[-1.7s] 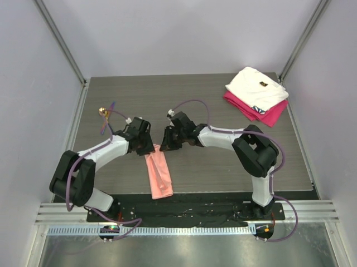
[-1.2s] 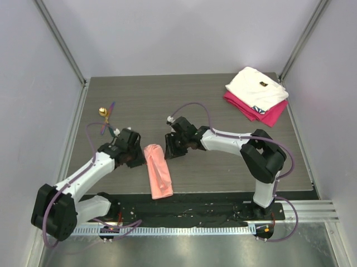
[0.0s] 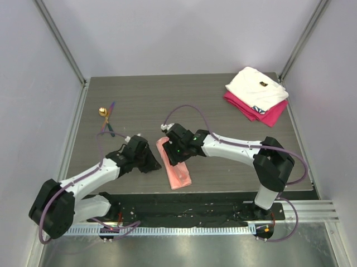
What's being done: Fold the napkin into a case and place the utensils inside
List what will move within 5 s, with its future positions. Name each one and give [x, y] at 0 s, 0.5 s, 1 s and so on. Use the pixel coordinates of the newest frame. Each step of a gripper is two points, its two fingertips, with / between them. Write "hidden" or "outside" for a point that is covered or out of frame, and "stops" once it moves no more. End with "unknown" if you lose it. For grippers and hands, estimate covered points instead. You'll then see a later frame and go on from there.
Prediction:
robot's left gripper: [158, 167]/[160, 166] [165, 162]/[166, 161] [165, 162]/[165, 162] [165, 161]/[165, 161] [166, 162]/[166, 162] [167, 164]/[167, 164] [168, 164]/[168, 164] [167, 165]/[167, 165] [163, 167]/[163, 167] [163, 152]/[163, 151] [164, 156]/[164, 156]
robot's right gripper: [172, 162]/[179, 158] [174, 166]/[180, 162] [171, 169]/[177, 165] [172, 169]/[177, 166] [173, 167]/[177, 165] [174, 167]/[176, 166] [175, 164]/[175, 164] [170, 165]/[170, 165] [169, 167]/[169, 167] stops

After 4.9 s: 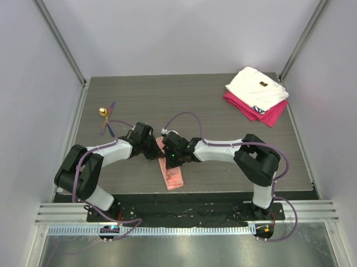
pink napkin: [170, 164] [170, 164] [169, 164] [168, 164] [168, 164] [167, 164] [167, 164] [167, 164] [165, 164] [163, 164] [162, 164]
robot's left gripper: [164, 155]/[164, 155] [163, 155]/[163, 155] [163, 155]/[163, 155] [162, 155]/[162, 155] [155, 140]/[159, 138] [155, 141]/[155, 141] [158, 142]/[158, 142] [152, 140]/[154, 138] [134, 137]/[138, 133] [131, 145]/[135, 142] [127, 147]/[131, 143]
robot's right gripper: [167, 167]/[168, 167] [166, 174]/[169, 174] [166, 174]/[171, 173] [170, 181]/[172, 181] [166, 172]/[171, 170] [159, 157]/[168, 154] [165, 155]/[170, 153] [163, 161]/[171, 157] [158, 164]/[168, 159] [155, 161]/[162, 159] [157, 160]/[158, 160]

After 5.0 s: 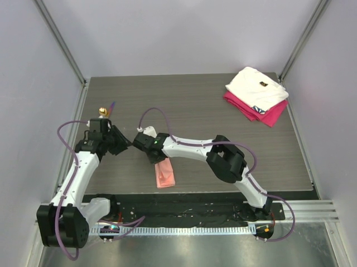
pink napkin: [162, 164] [152, 167] [147, 167] [157, 165] [150, 162] [151, 164] [155, 165] [158, 165] [161, 163] [165, 162] [165, 159]
robot's left gripper: [127, 147]/[131, 143] [126, 148]/[129, 145] [122, 147]/[126, 144] [133, 151]/[135, 150] [130, 151]/[131, 150] [122, 154]/[123, 153] [129, 157]/[130, 156] [142, 152]/[143, 152] [156, 146]/[156, 146] [157, 146]/[158, 146] [160, 140]/[162, 140]
robot's right gripper: [157, 160]/[159, 160] [150, 162]/[150, 162] [145, 163]/[145, 163] [159, 160]/[159, 160] [149, 157]/[149, 157] [140, 163]/[140, 164] [151, 160]/[152, 161] [160, 159]/[161, 161] [170, 152]/[178, 151] [169, 179]/[173, 177] [168, 176]/[173, 174]

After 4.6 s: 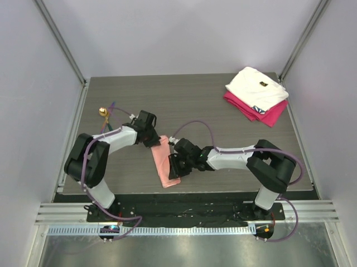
pink napkin: [166, 161] [164, 159] [158, 158] [153, 156] [155, 158] [160, 162] [163, 165] [160, 163] [156, 152] [155, 134] [155, 131]
robot's left gripper: [159, 144]/[159, 144] [159, 138]/[162, 137] [133, 136]/[138, 132] [143, 139]/[146, 138] [157, 134]/[158, 133] [174, 145]/[177, 145] [151, 177]/[151, 177] [146, 184]/[146, 184] [142, 168]/[142, 168] [140, 146]/[144, 145] [115, 132]/[126, 125]
robot's right gripper: [170, 178]/[173, 177] [168, 176]/[173, 174] [149, 174]/[154, 174] [159, 148]/[167, 148] [181, 157]/[189, 157] [189, 164]/[198, 163] [192, 175]/[198, 173] [184, 176]/[191, 173] [171, 156]/[178, 155] [174, 136]/[181, 135] [183, 144]/[193, 144]

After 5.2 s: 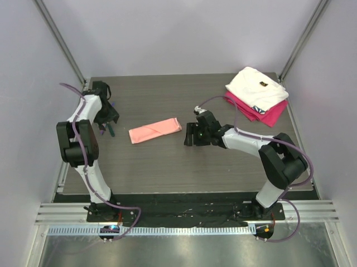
gold spoon with green handle: [108, 122] [108, 122] [108, 125] [126, 130] [134, 136] [134, 137] [137, 137] [150, 142] [160, 153] [162, 157] [162, 157]
robot's left gripper: [105, 130]/[115, 123] [104, 130]/[111, 125] [110, 127]/[110, 127] [123, 124]/[123, 124] [137, 137]/[138, 137] [138, 140]/[138, 140] [137, 141]/[139, 137] [126, 133]/[138, 126] [138, 146]/[147, 143] [139, 147]/[147, 144] [143, 149]/[148, 147]
robot's right gripper: [185, 144]/[196, 143] [187, 145]/[198, 144] [187, 146]/[198, 145] [172, 150]/[183, 146] [147, 146]/[154, 143] [142, 148]/[146, 146] [143, 147]/[143, 147] [165, 150]/[166, 149] [174, 163]/[174, 163] [175, 165]/[176, 164] [176, 166]/[176, 166]

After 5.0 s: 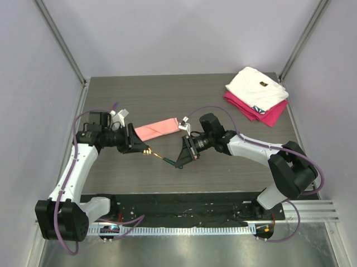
gold spoon with green handle: [162, 157] [163, 157] [147, 144] [136, 135] [134, 135] [135, 133] [138, 132] [145, 131] [151, 129] [155, 128] [155, 129]
robot's left gripper: [143, 149]/[148, 147] [145, 148]/[146, 148] [128, 140]/[128, 140] [116, 136]/[116, 136] [118, 137]/[118, 137] [119, 136]/[119, 136] [122, 135]/[122, 135] [129, 135]/[129, 135] [135, 131]/[135, 131] [140, 129]/[140, 129] [134, 137]/[141, 127]
robot's right gripper: [176, 166]/[176, 166] [176, 167]/[176, 167] [179, 139]/[186, 141] [186, 125]/[192, 127] [185, 118]/[187, 118] [184, 121]/[186, 121] [180, 121]/[182, 122] [179, 121]/[180, 122] stops

